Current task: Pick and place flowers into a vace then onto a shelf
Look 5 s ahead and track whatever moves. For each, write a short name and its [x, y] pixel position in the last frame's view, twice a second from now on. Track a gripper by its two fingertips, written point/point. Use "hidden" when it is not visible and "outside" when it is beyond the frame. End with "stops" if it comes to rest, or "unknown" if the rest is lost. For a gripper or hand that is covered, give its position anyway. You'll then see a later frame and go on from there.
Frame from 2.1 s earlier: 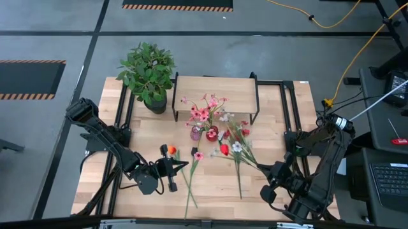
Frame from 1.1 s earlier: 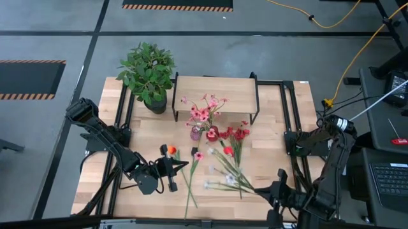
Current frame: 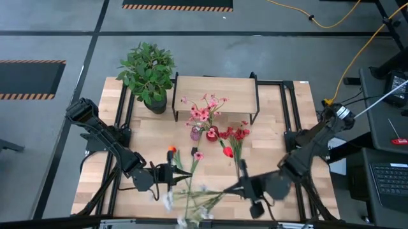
white flower bunch: [201, 202] [200, 198] [203, 196] [205, 193] [204, 194] [205, 192] [210, 187] [201, 186] [196, 183] [187, 179] [169, 169]
pink flower bunch: [204, 119] [204, 119] [204, 119] [204, 119] [205, 118] [205, 118] [204, 122] [204, 137] stops
robot's left gripper: [192, 175]/[192, 175] [196, 175]/[195, 181] [207, 174]/[206, 183] [219, 173]/[217, 182] [220, 174]/[218, 181] [219, 178]/[219, 180] [215, 179]/[215, 179] [205, 177]/[205, 177] [206, 169]/[206, 169] [198, 160]/[198, 160] [184, 161]/[184, 162]
robot's right gripper: [225, 191]/[225, 191] [218, 185]/[218, 185] [217, 182]/[217, 182] [217, 181]/[217, 181] [217, 181]/[217, 181] [216, 181]/[216, 181] [219, 183]/[217, 180] [228, 184]/[226, 181] [228, 184]/[227, 183] [227, 184]/[227, 183] [236, 183]/[236, 183]

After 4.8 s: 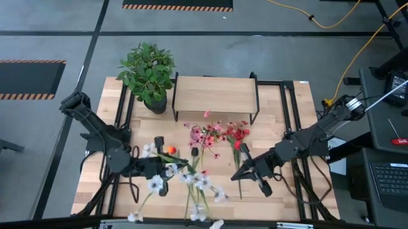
white flower bunch: [178, 177] [156, 156] [156, 126] [169, 115] [186, 112] [191, 112] [185, 116] [182, 119] stops
robot's left gripper: [188, 162]/[188, 162] [178, 150]/[178, 150] [179, 127]/[179, 127] [185, 115]/[185, 116] [194, 117]/[194, 117] [196, 120]/[196, 121] [195, 120]/[196, 123] [192, 121]/[196, 127] [186, 123]/[191, 129] [179, 126]/[184, 132] [170, 148]/[173, 154]

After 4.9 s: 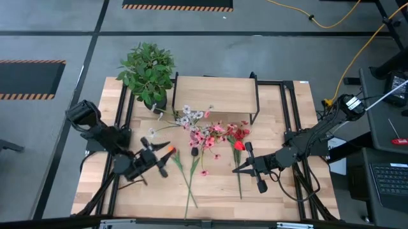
orange tulip: [182, 173] [182, 173] [182, 173] [182, 173] [182, 173] [182, 173] [182, 173] [182, 173] [179, 173] [174, 172] [172, 168]
robot's left gripper: [171, 142]/[175, 149] [168, 168]/[169, 170] [178, 182]/[178, 182] [184, 177]/[184, 177] [178, 175]/[178, 175] [172, 170]/[172, 170] [173, 168]/[176, 169] [178, 168]/[183, 169] [176, 168]/[181, 170] [176, 168]/[176, 169] [175, 166]/[175, 166]
robot's right gripper: [233, 172]/[233, 172] [240, 183]/[240, 183] [246, 193]/[246, 192] [240, 182]/[239, 182] [236, 173]/[236, 173] [236, 173]/[236, 173] [237, 173]/[236, 172] [237, 173]/[237, 172] [237, 173]/[237, 172] [238, 176]/[238, 176] [238, 176]/[238, 176]

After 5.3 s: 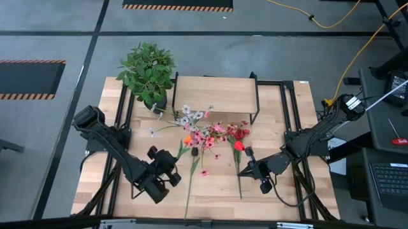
orange tulip: [173, 162] [175, 166] [183, 173] [190, 171] [189, 155] [188, 144] [185, 149] [182, 151] [182, 142] [185, 135] [188, 132]
robot's left gripper: [177, 159]/[177, 159] [176, 163]/[177, 163] [183, 175]/[183, 175] [193, 179]/[193, 179] [189, 157]/[189, 158] [197, 139]/[197, 139] [194, 145]/[194, 145] [189, 150]/[189, 150] [190, 140]/[190, 140] [192, 131]/[192, 131] [193, 129]/[193, 129]

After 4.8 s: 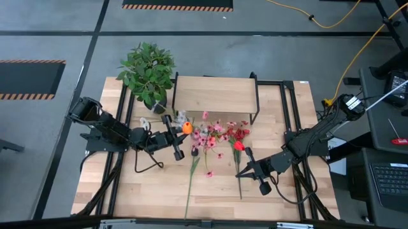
robot's left gripper: [193, 130]/[193, 130] [193, 126]/[193, 126] [194, 128]/[194, 128] [194, 127]/[194, 127] [196, 130]/[196, 131] [195, 129]/[196, 132] [190, 130]/[193, 138] [186, 139]/[189, 146] [185, 157]/[185, 157] stops
robot's right gripper: [236, 177]/[236, 177] [236, 177]/[236, 177] [236, 177]/[236, 177] [236, 177]/[236, 177] [236, 177]/[236, 177] [236, 177]/[236, 177] [236, 177]/[236, 177] [236, 177]/[236, 177] [235, 176]/[235, 176] [240, 158]/[239, 158] [242, 155]/[242, 154]

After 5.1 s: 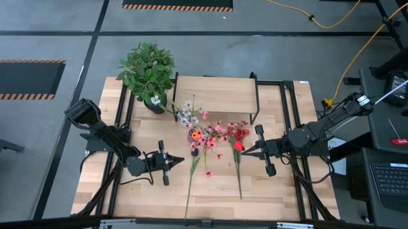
black tulip: [191, 177] [191, 177] [191, 177] [191, 177] [191, 177] [191, 177] [191, 177] [190, 177] [184, 177] [175, 173] [170, 176]
robot's left gripper: [185, 159]/[185, 159] [187, 167]/[187, 167] [186, 171]/[186, 171] [184, 174]/[184, 174] [186, 180]/[186, 180] [188, 175]/[190, 178] [188, 173]/[193, 178] [188, 177]/[193, 182] [186, 178]/[186, 179] [176, 173]/[176, 173] [170, 175]/[170, 175]

